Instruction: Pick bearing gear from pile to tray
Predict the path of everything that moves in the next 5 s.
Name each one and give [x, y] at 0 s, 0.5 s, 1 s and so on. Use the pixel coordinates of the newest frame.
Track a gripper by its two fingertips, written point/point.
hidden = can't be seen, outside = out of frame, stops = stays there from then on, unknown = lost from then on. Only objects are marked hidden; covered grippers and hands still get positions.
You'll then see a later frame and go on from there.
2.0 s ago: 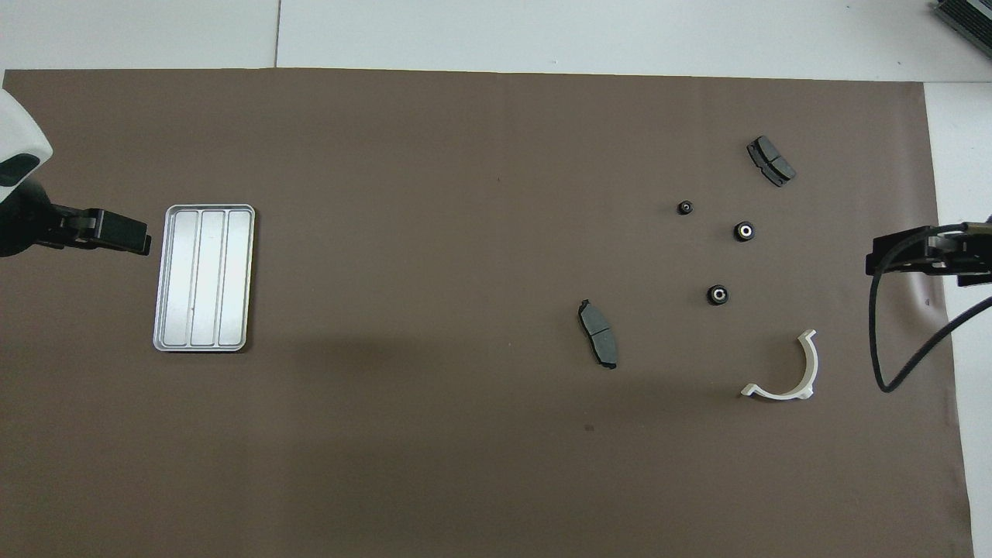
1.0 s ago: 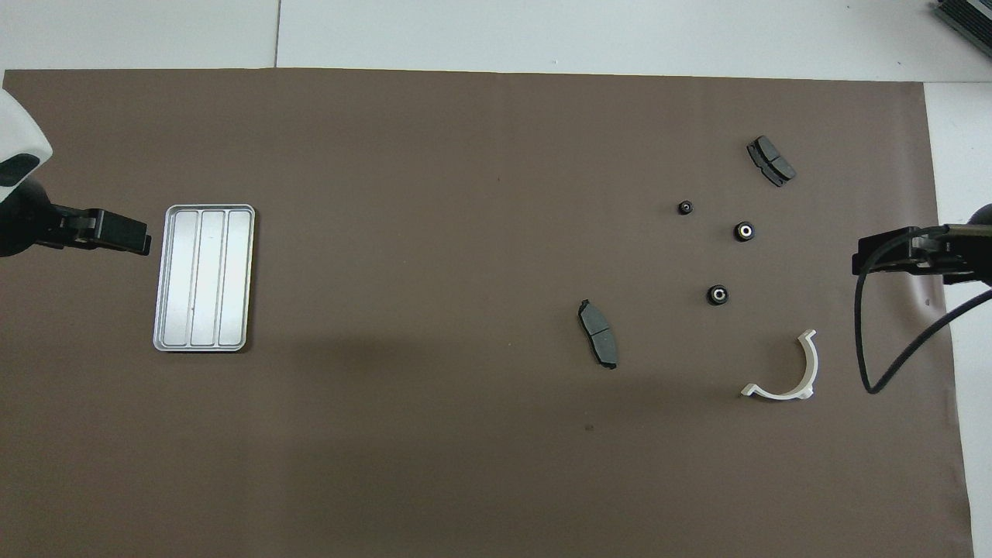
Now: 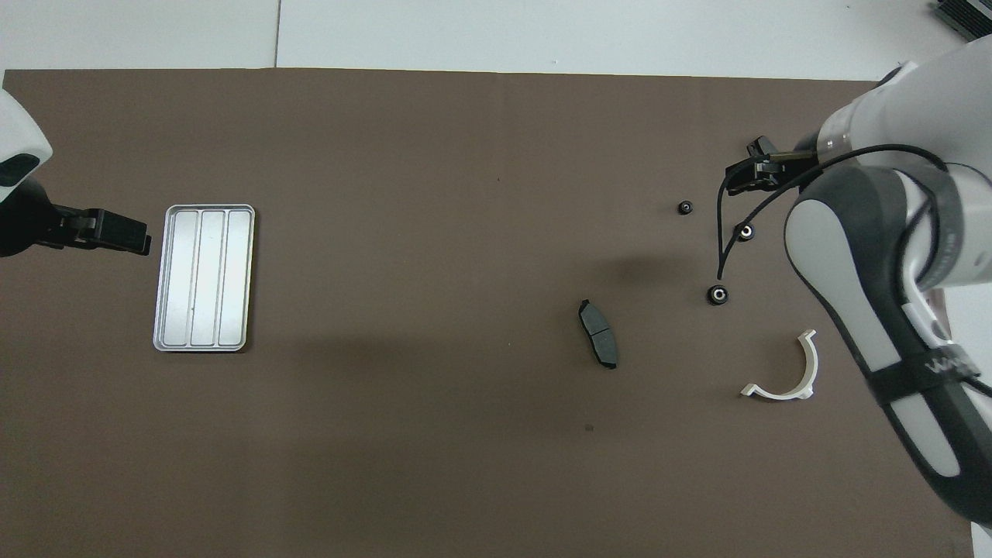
robot's left gripper: [135, 242]/[53, 237] [135, 242]/[53, 237] [135, 242]/[53, 237] [135, 242]/[53, 237] [135, 242]/[53, 237] [135, 242]/[53, 237] [135, 242]/[53, 237] [135, 242]/[53, 237] [136, 242]/[54, 237] [122, 260]/[41, 259] [177, 271]/[101, 273]
robot's right gripper: [768, 176]/[708, 177] [717, 185]/[664, 189] [713, 200]/[662, 207] [708, 206]/[664, 213] [698, 206]/[675, 210] [693, 205]/[681, 207] [685, 197]/[671, 199] [573, 220]/[558, 218] [456, 277]/[442, 274] [447, 295]/[426, 290] [492, 273]/[438, 260]

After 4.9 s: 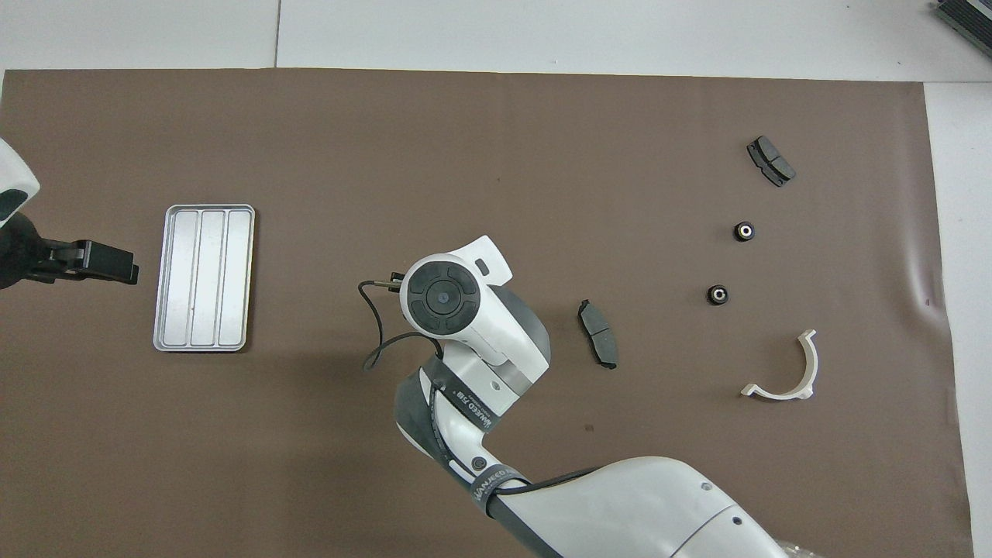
small black bearing gear: hidden [436, 288] [436, 288] [436, 288] hidden hidden hidden hidden [290, 208] [260, 220] [233, 243]
robot's left gripper: [152, 272]/[75, 273] [314, 253]/[250, 262] [412, 256]/[354, 263] [456, 267]/[401, 271] [456, 276]/[408, 278] [453, 284]/[418, 286] [441, 286]/[425, 287] [435, 281]/[421, 282] [316, 214]/[301, 217] [226, 242]/[212, 242] [237, 246]/[195, 244]
robot's right gripper: [480, 283]/[427, 272] [617, 215]/[555, 203] [757, 194]/[697, 200] [787, 211]/[737, 226] [772, 216]/[725, 232] [774, 221]/[728, 239] [770, 227]/[728, 243] [754, 230]/[737, 237] [740, 229]/[722, 234] [633, 231]/[611, 230] [515, 267]/[494, 262]

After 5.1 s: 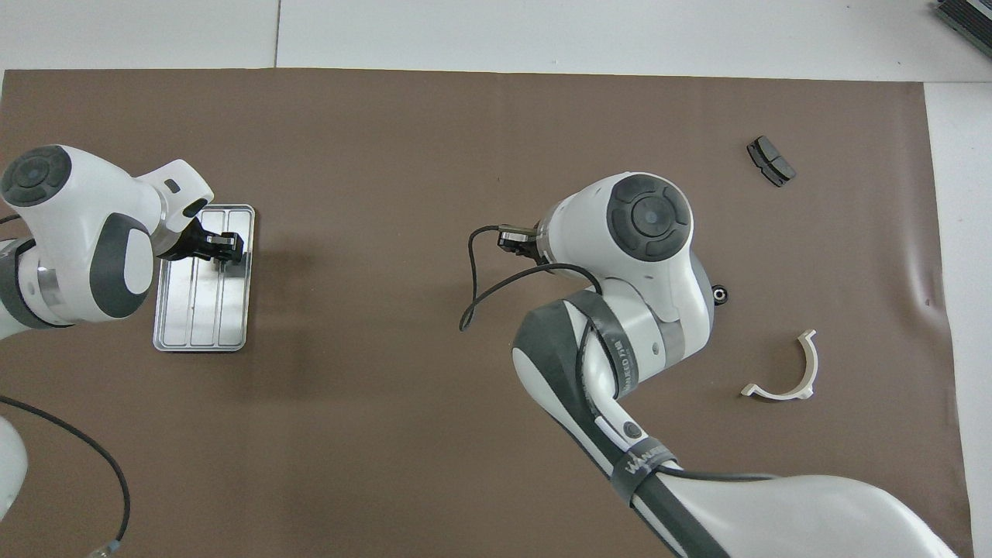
black bearing gear with silver centre: hidden hidden hidden [456, 295] hidden hidden hidden [271, 215] [221, 276] [218, 297] [219, 299]
black bearing gear with grey centre: [718, 295] [718, 295] [718, 295] hidden hidden [718, 295] [718, 295] [718, 295] [703, 279] hidden hidden
robot's left gripper: [240, 236]/[188, 234] [298, 217]/[242, 224] [393, 238]/[340, 248] [465, 275]/[418, 281] [476, 293]/[437, 296] [467, 292]/[446, 293] [429, 253]/[408, 257] [291, 214]/[269, 217] [208, 273]/[187, 270] [223, 296]/[188, 289] [248, 252]/[190, 246]
robot's right gripper: [493, 277]/[472, 271] [471, 298]/[444, 291] [559, 255]/[502, 244] [705, 218]/[645, 224] [752, 251]/[701, 269] [751, 282]/[703, 302] [748, 287]/[703, 306] [736, 290]/[711, 301] [719, 285]/[701, 291] [646, 262]/[625, 263] [537, 278]/[516, 275]

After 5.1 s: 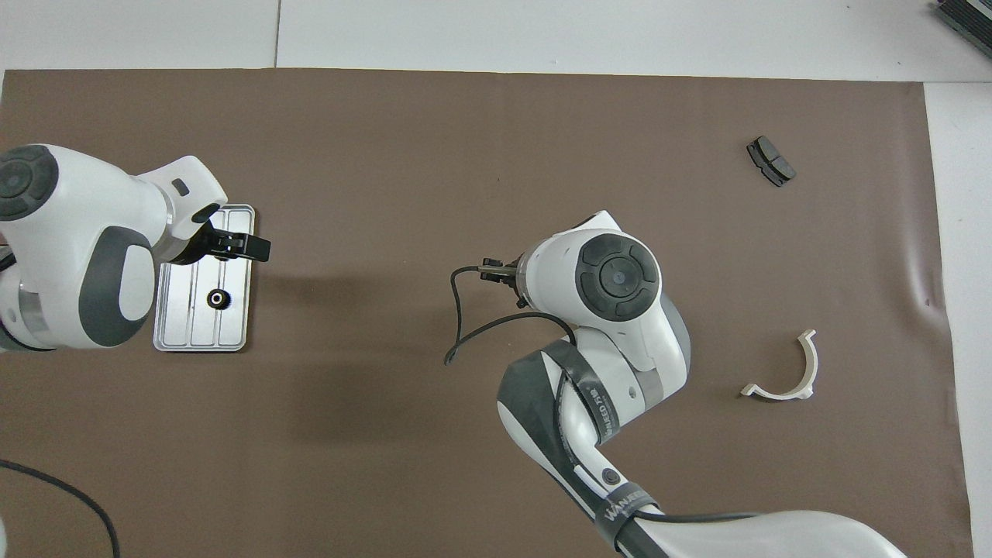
black bearing gear with grey centre: hidden hidden hidden [473, 284] hidden hidden hidden hidden [281, 235] [205, 277] [197, 294]
robot's left gripper: [261, 249]/[202, 244] [352, 227]/[293, 234] [418, 201]/[362, 216] [466, 224]/[416, 237] [493, 268]/[453, 275] [499, 283]/[460, 288] [484, 283]/[465, 286] [400, 224]/[381, 229] [271, 247]/[249, 248] [190, 286]/[172, 280] [196, 302]/[164, 288]
robot's right gripper: [529, 277]/[508, 274] [484, 283]/[465, 281] [489, 288]/[456, 284] [568, 250]/[511, 243] [702, 227]/[639, 224] [840, 222]/[770, 211] [938, 239]/[856, 230] [972, 270]/[885, 263] [971, 271]/[884, 264] [956, 269]/[868, 266] [956, 270]/[868, 266]

